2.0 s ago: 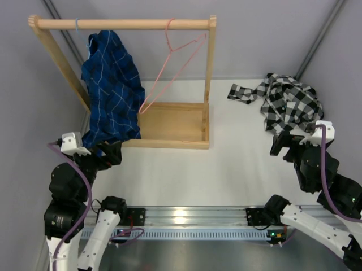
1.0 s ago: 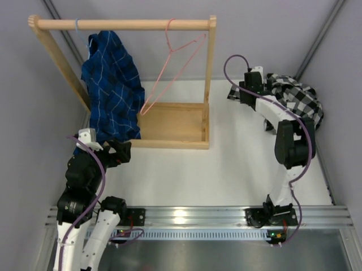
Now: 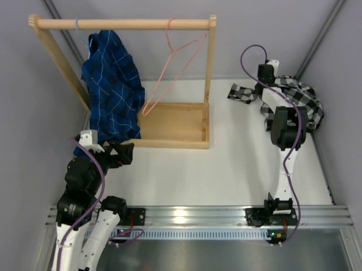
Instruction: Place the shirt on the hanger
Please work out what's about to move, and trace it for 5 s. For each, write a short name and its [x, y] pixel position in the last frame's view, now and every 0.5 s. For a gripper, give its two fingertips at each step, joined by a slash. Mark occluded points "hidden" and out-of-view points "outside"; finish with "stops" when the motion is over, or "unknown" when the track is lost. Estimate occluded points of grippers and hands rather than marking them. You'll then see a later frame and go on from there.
black and white checkered shirt: [286, 103] [270, 116] [249, 142] [248, 163] [251, 164] [250, 163] [236, 170] [227, 176] [218, 171] [178, 138] [173, 176]
robot's left gripper: [113, 146]/[132, 143] [116, 146]/[135, 145] [166, 143]/[175, 149] [218, 156]/[233, 166] [227, 156]/[239, 163] [231, 161]/[231, 161] [201, 169]/[201, 169] [191, 186]/[191, 186] [176, 169]/[176, 169] [157, 92]/[157, 92] [176, 156]/[176, 156]
robot's right gripper: [266, 89]/[267, 89] [255, 99]/[255, 100] [270, 95]/[270, 95] [257, 124]/[258, 124] [256, 124]/[257, 124] [245, 127]/[262, 129] [233, 143]/[248, 128] [197, 157]/[202, 146] [195, 143]/[195, 143] [228, 117]/[228, 117] [218, 160]/[230, 154]

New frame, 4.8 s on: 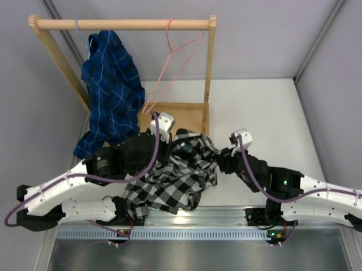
robot's left gripper: [174, 143]/[174, 143] [181, 161]/[181, 161] [180, 156]/[180, 156] [178, 149]/[196, 158] [172, 161]/[189, 163] [178, 166]/[189, 167] [183, 165]/[183, 165] [171, 164]/[171, 164] [164, 170]/[164, 170] [166, 173]/[166, 173] [167, 173]/[167, 173]
robot's right gripper: [216, 153]/[223, 150] [210, 160]/[223, 147] [208, 147]/[209, 146] [215, 140]/[216, 140] [218, 139]/[219, 139] [216, 138]/[217, 138] [214, 139]/[215, 139] [202, 144]/[216, 138] [160, 110]/[180, 104] [143, 85]/[164, 81] [170, 89]/[179, 87]

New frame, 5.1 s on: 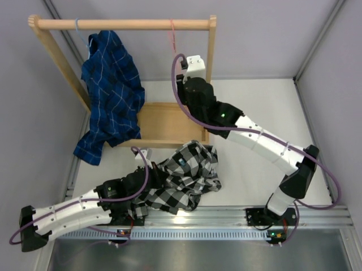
black and white checkered shirt: [176, 180] [176, 180] [176, 180] [176, 180] [175, 178] [173, 176] [173, 176] [170, 175] [165, 173] [159, 172] [158, 171]
pink wire hanger: [178, 65] [185, 64] [187, 62] [183, 54] [202, 110] [219, 155] [207, 161] [194, 161] [195, 165] [189, 159] [191, 158]
robot's left gripper: [168, 174]/[168, 174] [168, 174]/[168, 174] [168, 174]/[169, 174] [169, 175]/[169, 175] [164, 159]/[165, 159] [162, 149]/[162, 149] [170, 154]/[170, 154] [170, 149]/[170, 149] [168, 148]/[168, 148] [173, 136]/[177, 144] [153, 106]/[169, 123]
robot's right gripper: [179, 86]/[186, 85] [186, 84]/[188, 83] [191, 82]/[192, 82] [191, 79]/[191, 78] [224, 137]/[224, 136] [236, 166]/[237, 166] [224, 170]/[224, 170] [207, 171]/[207, 170] [209, 177]/[209, 176] [199, 170]/[199, 170] [201, 167]/[201, 166]

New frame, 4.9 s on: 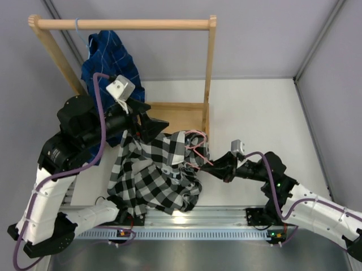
black and white checkered shirt: [158, 171] [159, 172] [158, 175] [157, 179] [155, 178] [160, 174] [162, 173] [162, 173] [164, 172] [168, 172] [168, 171]
pink wire hanger: [191, 158] [192, 158] [193, 159] [194, 163] [191, 152] [184, 138] [187, 137] [186, 135] [182, 135] [172, 140] [172, 143]
robot's left gripper: [152, 107]/[169, 122] [179, 131]/[181, 153] [188, 143]/[188, 154] [188, 156]/[188, 156] [182, 148]/[182, 149] [172, 137]/[172, 138] [178, 137]/[179, 138] [177, 134]/[177, 135] [174, 135]/[174, 135] [160, 143]/[160, 143] [159, 149]/[159, 150]
robot's right gripper: [201, 167]/[201, 167] [203, 168]/[203, 168] [207, 170]/[207, 169] [208, 168]/[208, 167] [222, 162]/[231, 149] [214, 167]/[221, 161] [203, 153]/[209, 150] [202, 152]/[206, 150] [204, 147]/[204, 147] [211, 127]/[211, 127] [210, 120]/[211, 120]

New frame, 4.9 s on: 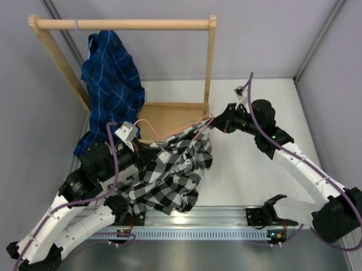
black and white checkered shirt: [168, 171] [170, 170] [171, 168] [172, 167] [174, 165] [180, 172] [188, 182] [195, 187] [196, 187] [197, 187] [198, 179]
pink wire hanger: [171, 142] [175, 144] [182, 141] [185, 141] [187, 127] [199, 144] [212, 170] [216, 177] [217, 176] [219, 172] [226, 167]
robot's left gripper: [159, 148]/[159, 149] [162, 152]/[162, 152] [172, 145]/[172, 146] [179, 154]/[179, 155] [181, 127]/[182, 127] [192, 131]/[193, 131] [209, 167]/[209, 168] [211, 171]/[211, 171] [212, 169]/[211, 170] [214, 165]/[214, 166] [198, 131]/[205, 154]
robot's right gripper: [210, 121]/[211, 121] [211, 117]/[211, 117] [218, 109]/[218, 109] [215, 110]/[215, 110] [200, 148]/[200, 147] [219, 150]/[226, 142] [226, 149]/[232, 136] [215, 158]/[218, 147] [227, 166]/[229, 151] [211, 159]/[211, 157] [219, 150]/[219, 149]

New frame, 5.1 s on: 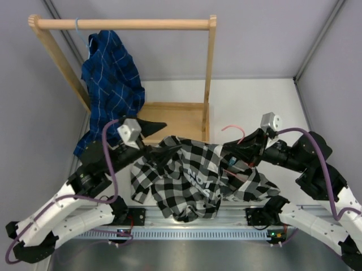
black and white checkered shirt: [198, 177] [202, 173] [205, 169] [205, 169] [207, 176] [210, 184] [211, 186] [210, 186] [208, 187] [209, 186] [211, 185]
pink wire hanger: [228, 165] [229, 157] [229, 151] [227, 150] [231, 158] [228, 170] [228, 172] [227, 174] [226, 178] [226, 174] [227, 167]
robot's left gripper: [168, 124]/[182, 144] [164, 141]/[179, 148] [159, 136]/[159, 136] [156, 137]/[174, 138] [191, 125]/[199, 149] [209, 145]/[208, 164] [210, 166]/[210, 167] [208, 169]/[208, 169] [206, 173]/[206, 173] [206, 169]/[206, 169] [187, 126]/[195, 152]
robot's right gripper: [222, 145]/[223, 145] [226, 139]/[226, 138] [233, 135]/[233, 135] [230, 134]/[230, 134] [234, 141]/[234, 140] [226, 159]/[226, 158] [225, 160]/[225, 159] [229, 167]/[233, 150] [245, 188]/[247, 175] [240, 183]/[240, 182] [245, 174]/[245, 173]

